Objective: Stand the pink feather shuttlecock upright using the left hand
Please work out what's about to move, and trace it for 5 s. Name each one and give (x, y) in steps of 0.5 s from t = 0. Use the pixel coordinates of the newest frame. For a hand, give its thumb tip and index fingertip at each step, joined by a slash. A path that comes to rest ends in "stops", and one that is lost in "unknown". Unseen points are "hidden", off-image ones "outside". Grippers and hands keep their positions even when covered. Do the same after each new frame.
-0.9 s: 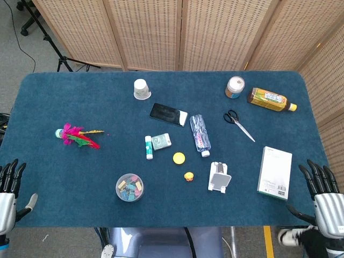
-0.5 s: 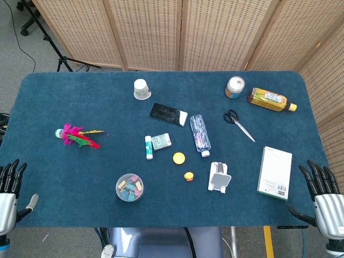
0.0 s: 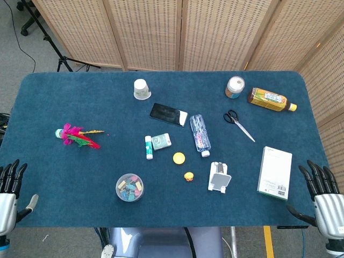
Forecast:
left robot hand: (36, 195)/(26, 164) (38, 194)/(32, 164) (43, 171)/(42, 152) (53, 154)/(54, 143) (66, 148)/(68, 138) (76, 148)/(78, 138) (81, 148)/(83, 140) (83, 147)/(85, 140) (84, 143)/(86, 141) (81, 136)/(83, 135) (72, 129)/(75, 128)
right robot hand: (288, 206)/(300, 166) (288, 206)/(301, 166) (289, 205)/(302, 165) (291, 203)/(305, 163) (294, 201)/(309, 161) (296, 200)/(312, 160) (297, 200)/(315, 160) (298, 199)/(316, 160) (298, 199)/(317, 160) (298, 200)/(316, 160) (296, 201)/(314, 160)

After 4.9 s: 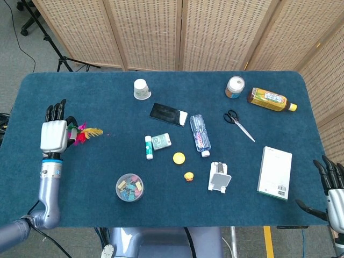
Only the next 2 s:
pink feather shuttlecock: (81, 135) (79, 135) (70, 136) (64, 140) (62, 141)
left robot hand: (74, 129)/(76, 127) (65, 131)/(68, 129) (55, 130)/(56, 124) (50, 127)/(45, 106) (46, 137)/(31, 107)
right robot hand: (296, 200)/(314, 160) (295, 202)/(311, 161) stops

